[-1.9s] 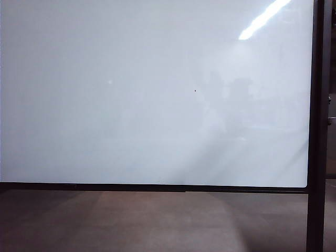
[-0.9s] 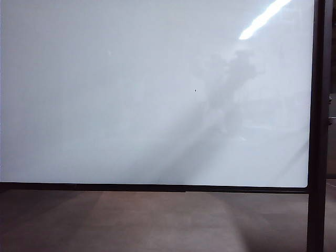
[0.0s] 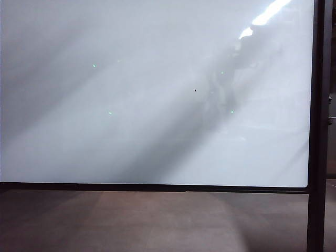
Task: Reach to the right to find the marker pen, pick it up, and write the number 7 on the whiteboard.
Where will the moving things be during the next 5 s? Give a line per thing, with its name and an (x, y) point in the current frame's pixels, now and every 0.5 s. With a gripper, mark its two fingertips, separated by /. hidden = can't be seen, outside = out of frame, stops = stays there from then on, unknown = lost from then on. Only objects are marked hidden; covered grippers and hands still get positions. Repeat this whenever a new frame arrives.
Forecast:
robot's right gripper: outside outside outside outside (329, 107)/outside (326, 116)/outside (323, 119)/outside (331, 119)/(334, 119) outside outside outside

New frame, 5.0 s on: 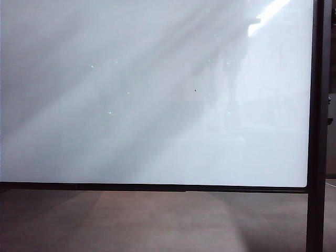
black and white marker pen: hidden hidden (195, 1) (193, 30) (191, 45) (194, 45) (201, 46) (204, 49) (205, 59) (206, 70) (209, 47)
robot's right gripper: outside outside outside (195, 28)/(198, 29) (193, 44)/(197, 45) (197, 45)/(201, 45) (205, 50)/(209, 51) (208, 51)/(212, 51) (207, 63)/(211, 63) (209, 76)/(213, 76) (210, 41)/(214, 41)

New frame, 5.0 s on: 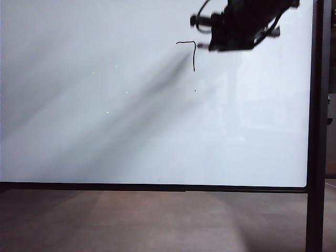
black and white marker pen: (209, 47) hidden hidden hidden (312, 30) (312, 30) (312, 30) (312, 31) (312, 33) (312, 34) (328, 32)
robot's left gripper: outside outside outside (27, 49)/(27, 49) (28, 58)/(28, 58) (31, 54)/(31, 54) outside outside outside stops
robot's right gripper: (209, 47)/(213, 48) outside outside (313, 2)/(319, 2) (324, 22)/(331, 22) (324, 23)/(331, 22) (324, 23)/(331, 22) (323, 23)/(331, 22) (323, 24)/(331, 24) (324, 26)/(331, 26) outside

